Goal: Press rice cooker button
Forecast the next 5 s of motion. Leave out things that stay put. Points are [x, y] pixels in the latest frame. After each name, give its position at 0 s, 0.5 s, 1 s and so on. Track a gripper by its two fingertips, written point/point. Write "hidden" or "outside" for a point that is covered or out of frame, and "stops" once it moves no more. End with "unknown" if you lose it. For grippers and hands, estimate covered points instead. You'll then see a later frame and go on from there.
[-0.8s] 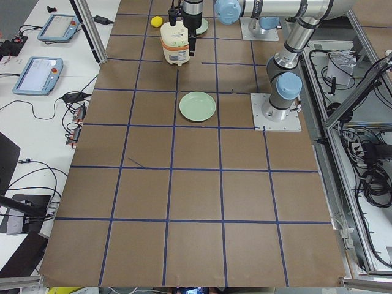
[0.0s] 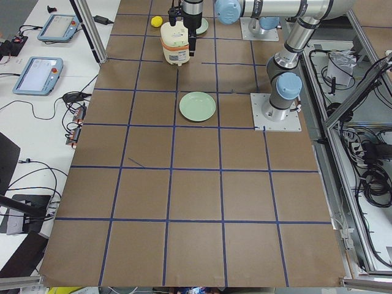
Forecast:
left gripper: outside outside outside outside outside [167, 13]/[168, 13] [168, 16]/[169, 15] [170, 19]/[171, 19] [171, 22]/[171, 21] [172, 24]/[172, 23] [172, 25]/[173, 24]

